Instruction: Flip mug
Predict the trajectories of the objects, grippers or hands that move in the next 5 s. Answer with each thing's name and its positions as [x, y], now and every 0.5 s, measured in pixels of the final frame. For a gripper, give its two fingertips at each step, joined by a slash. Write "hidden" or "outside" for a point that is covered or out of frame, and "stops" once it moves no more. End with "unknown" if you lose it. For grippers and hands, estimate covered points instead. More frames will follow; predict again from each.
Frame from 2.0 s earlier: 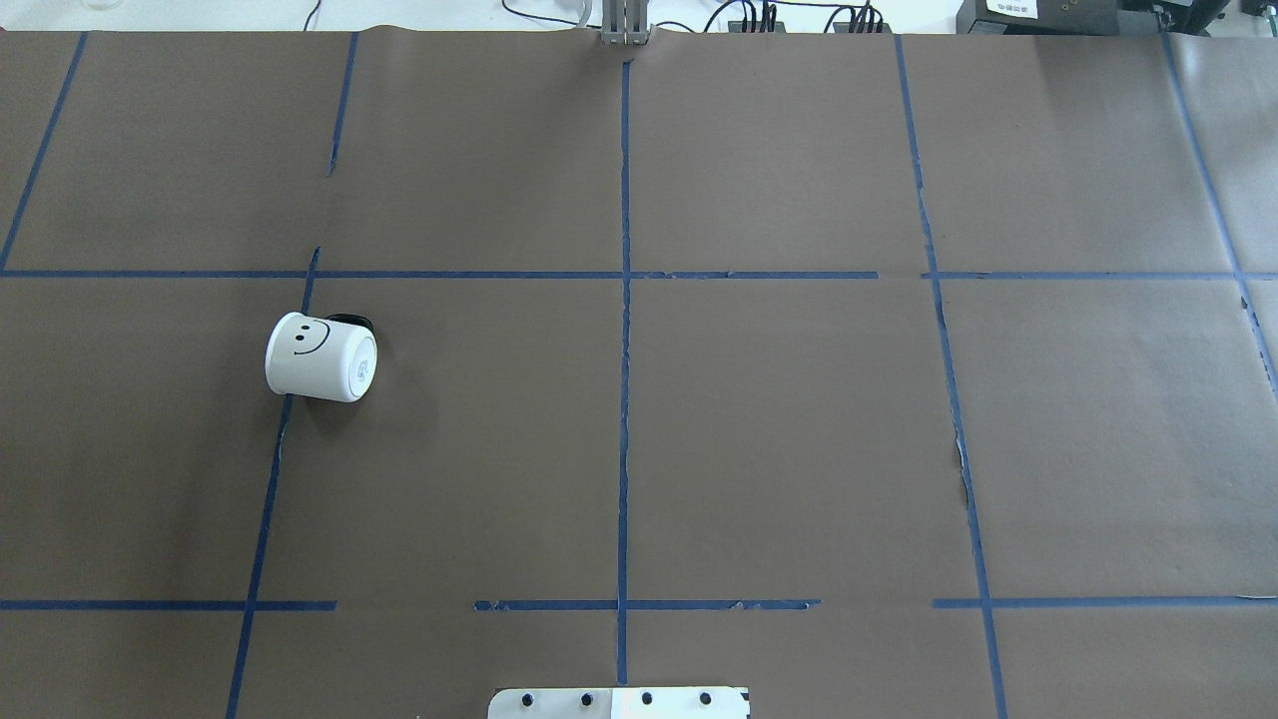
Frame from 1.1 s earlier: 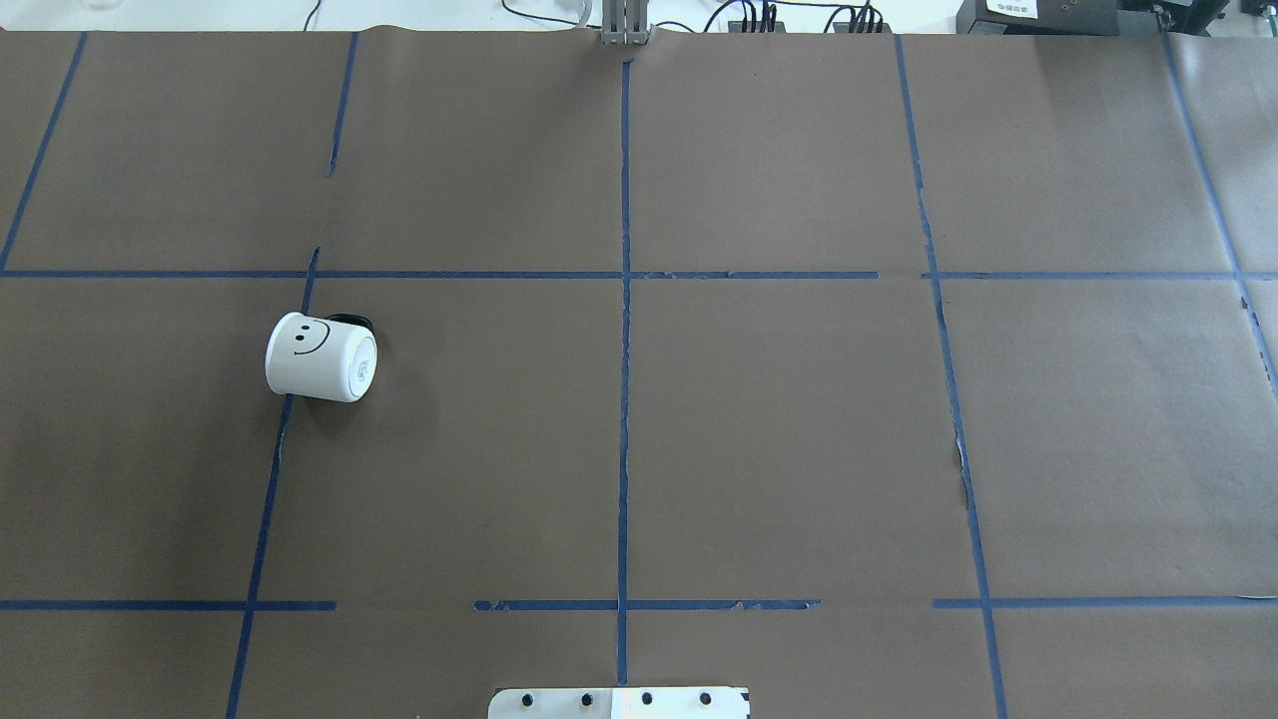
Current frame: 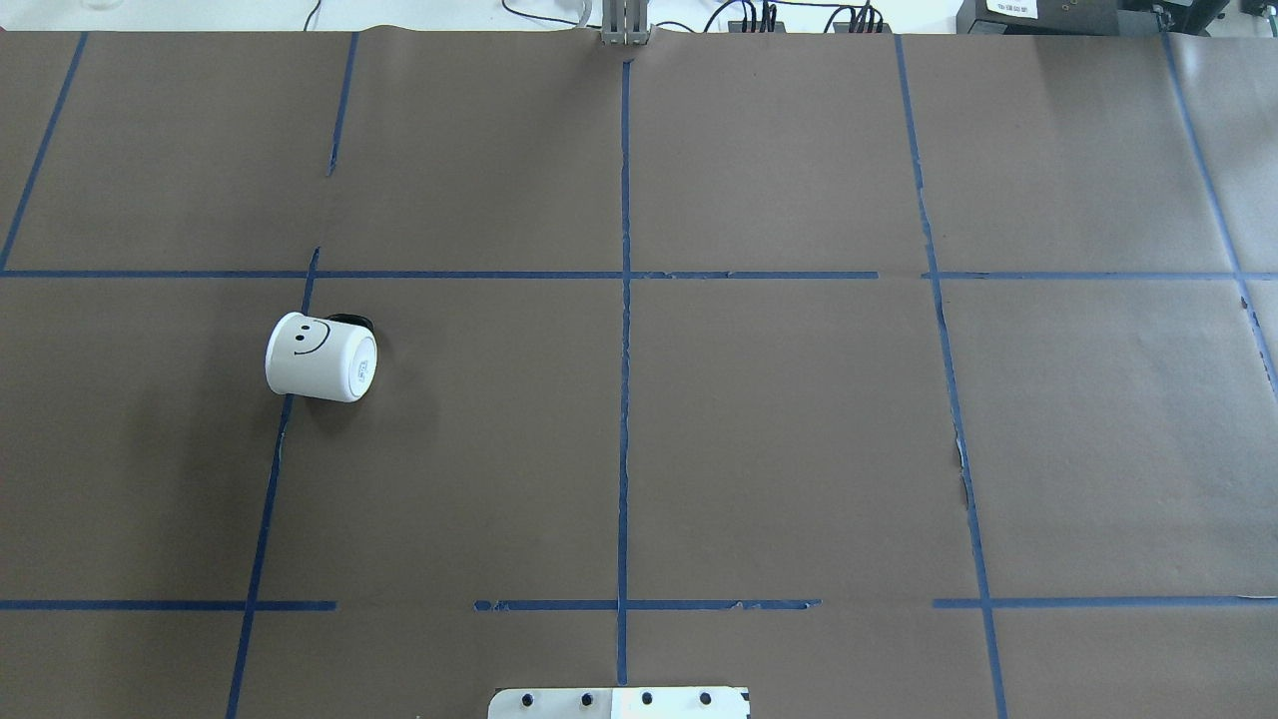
robot's left gripper: outside outside outside/[20, 305] [73, 338]/[95, 316] [146, 335]/[157, 303] [228, 323]/[242, 294] [257, 347]/[286, 340] [254, 338]/[283, 333] [280, 322]/[311, 314] [289, 328]/[316, 320] [287, 343]/[312, 337]

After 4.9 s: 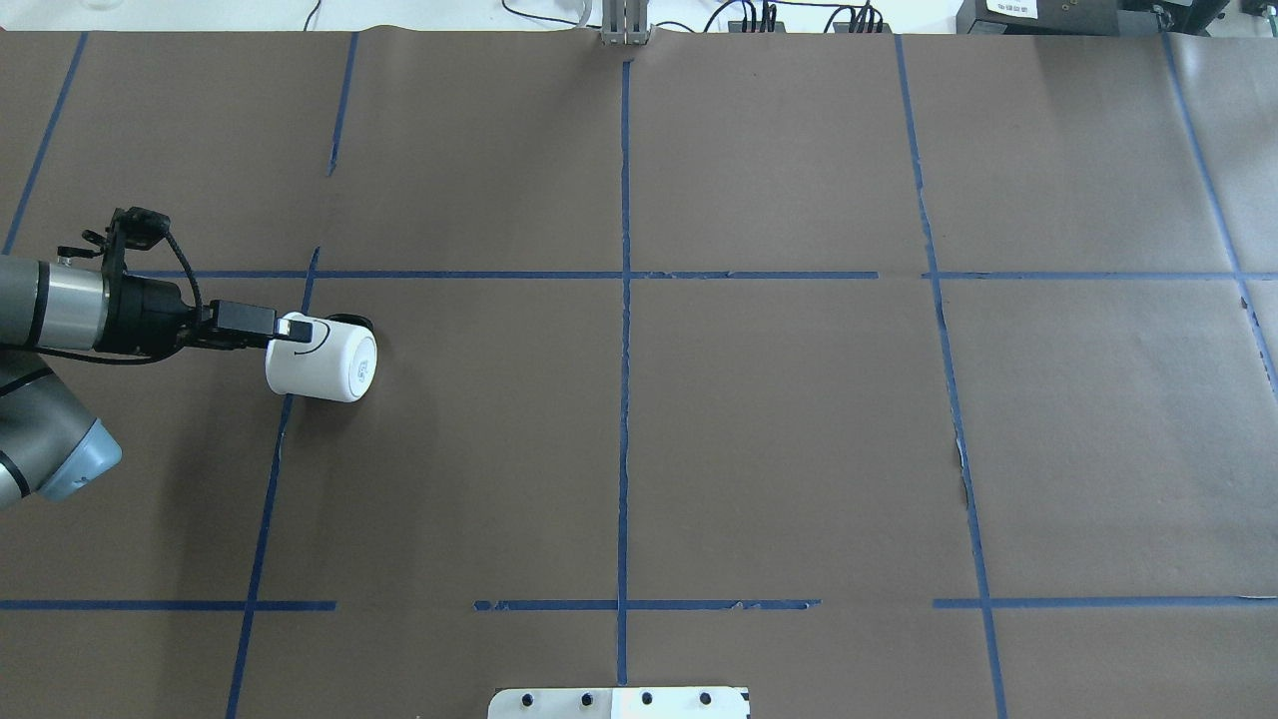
white smiley mug with black handle: [322, 357] [322, 357] [322, 357] [336, 361] [382, 345] [432, 323] [486, 297] [537, 295] [592, 307] [636, 332] hidden
robot's left gripper: [287, 341]/[312, 334] [292, 352]/[312, 347] [307, 349]/[318, 346] [333, 353]/[335, 351] [375, 340]/[377, 338] [441, 288]/[444, 285] [530, 265]/[535, 263] [592, 268]/[597, 267] [639, 298]/[644, 298] [678, 326]/[683, 327] [676, 355]/[681, 355]

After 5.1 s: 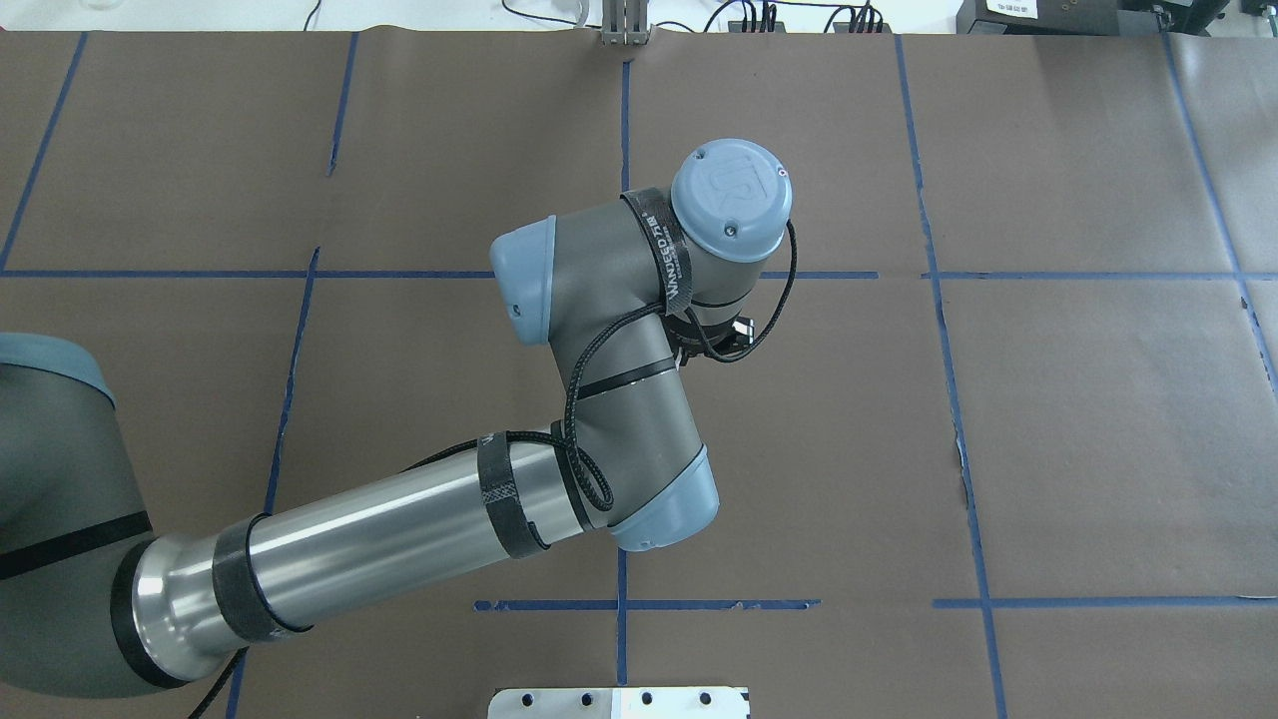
robot's left gripper: [674, 357]/[679, 357] [657, 367]/[662, 367] [650, 372]/[666, 375] [631, 376]/[700, 387] [615, 324]/[701, 337] [503, 231]/[593, 251] [327, 154]/[409, 186] [121, 129]/[198, 163] outside outside outside

